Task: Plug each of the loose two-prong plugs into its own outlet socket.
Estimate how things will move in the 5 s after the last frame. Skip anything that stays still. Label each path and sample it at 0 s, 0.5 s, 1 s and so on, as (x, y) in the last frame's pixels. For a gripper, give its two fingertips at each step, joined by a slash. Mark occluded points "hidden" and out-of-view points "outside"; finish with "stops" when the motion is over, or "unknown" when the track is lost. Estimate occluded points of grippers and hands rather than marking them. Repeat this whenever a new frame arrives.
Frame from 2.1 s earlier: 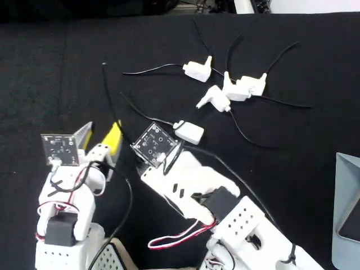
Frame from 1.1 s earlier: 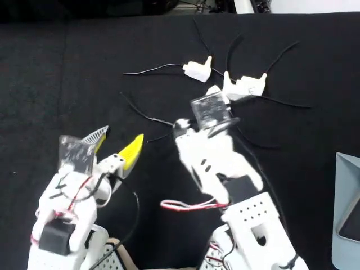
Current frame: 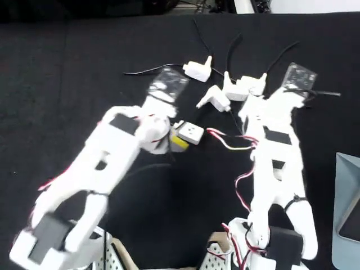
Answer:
white outlet socket with black cord: (189, 132) hidden hidden (187, 130) (197, 129) (198, 129) (198, 129) (199, 129) hidden hidden hidden
left gripper: (167, 127)/(185, 146) (180, 125)/(201, 142) (186, 124)/(207, 140) (177, 126)/(196, 143) (173, 129)/(182, 142) (181, 128)/(189, 141) (188, 126)/(197, 140) (195, 125)/(205, 139) (171, 131)/(180, 145) (150, 140)/(159, 154) (144, 160)/(154, 173)
right gripper: (253, 105)/(263, 107) (256, 107)/(266, 109) (258, 108)/(267, 110) (258, 108)/(267, 110) (258, 108)/(267, 110) (258, 108)/(267, 110) (258, 108)/(267, 110) (258, 108)/(267, 110) (258, 108)/(267, 110) (254, 108)/(263, 110) (233, 110)/(243, 110)

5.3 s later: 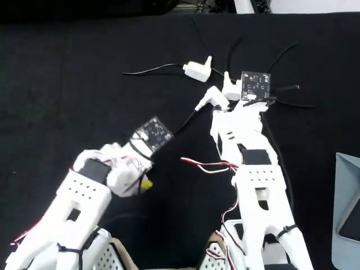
left gripper: (141, 171)/(151, 184) (133, 160)/(145, 174) (107, 137)/(122, 146) (80, 119)/(98, 121) (71, 141)/(88, 141) (66, 154)/(82, 154) stops
right gripper: (221, 111)/(231, 110) (221, 111)/(231, 110) (201, 117)/(211, 115) (176, 125)/(185, 120) (143, 140)/(150, 133) (122, 149)/(129, 142) (121, 150)/(128, 142) (121, 150)/(128, 142) (123, 150)/(129, 143) (126, 149)/(132, 142) (130, 145)/(137, 137)

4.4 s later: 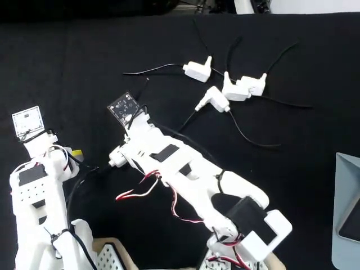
white outlet socket with black cord: (122, 154) (127, 149) (144, 132) (180, 95) (182, 98) stops
left gripper: (66, 154)/(82, 154) (66, 155)/(82, 155) (67, 156)/(83, 155) (67, 156)/(83, 155) (65, 154)/(80, 153) (60, 156)/(68, 154) (62, 151)/(79, 150) (74, 157)/(88, 157) (77, 168)/(91, 168) (79, 177)/(87, 177) (79, 177)/(87, 177)
right gripper: (124, 151)/(131, 143) (129, 146)/(136, 139) (147, 128)/(154, 122) (185, 89)/(195, 85) (187, 92)/(200, 88) (184, 116)/(197, 113) (202, 136)/(211, 134) (209, 156)/(217, 154) (212, 177)/(219, 175) (213, 184)/(220, 182) (213, 184)/(220, 182)

